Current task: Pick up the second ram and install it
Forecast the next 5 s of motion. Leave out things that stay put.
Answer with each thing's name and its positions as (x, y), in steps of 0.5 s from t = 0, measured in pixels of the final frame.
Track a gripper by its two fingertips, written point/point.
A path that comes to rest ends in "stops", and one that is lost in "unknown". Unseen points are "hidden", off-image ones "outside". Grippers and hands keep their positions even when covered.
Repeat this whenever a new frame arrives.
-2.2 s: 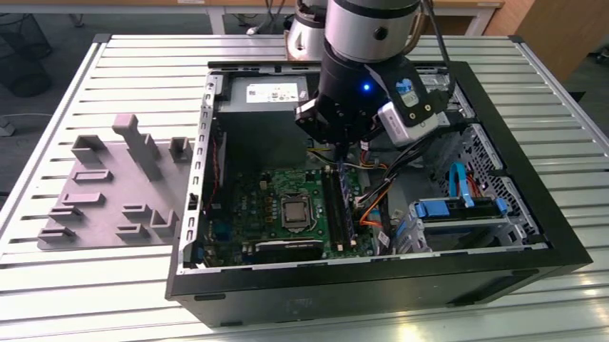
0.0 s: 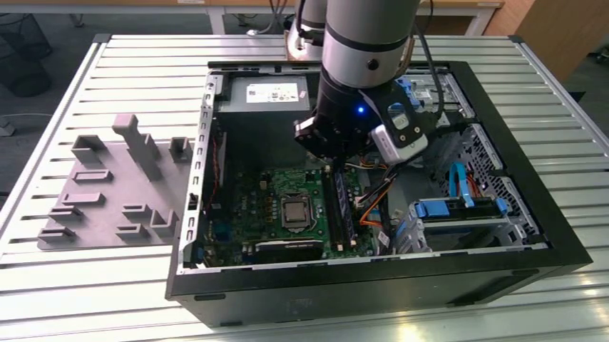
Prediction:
RAM stick: (341, 183) (340, 185) (340, 187) (341, 189) (342, 191) (342, 193) (341, 195) (341, 196) stops
gripper: (336, 170)/(334, 170) (335, 173)/(333, 173) (335, 174)/(333, 174) (336, 175)/(333, 175) (336, 177)/(333, 177) (335, 180)/(333, 180) (335, 184)/(332, 184) (335, 185)/(332, 185) (335, 186)/(333, 187) (335, 191)/(333, 191) (335, 192)/(333, 192)

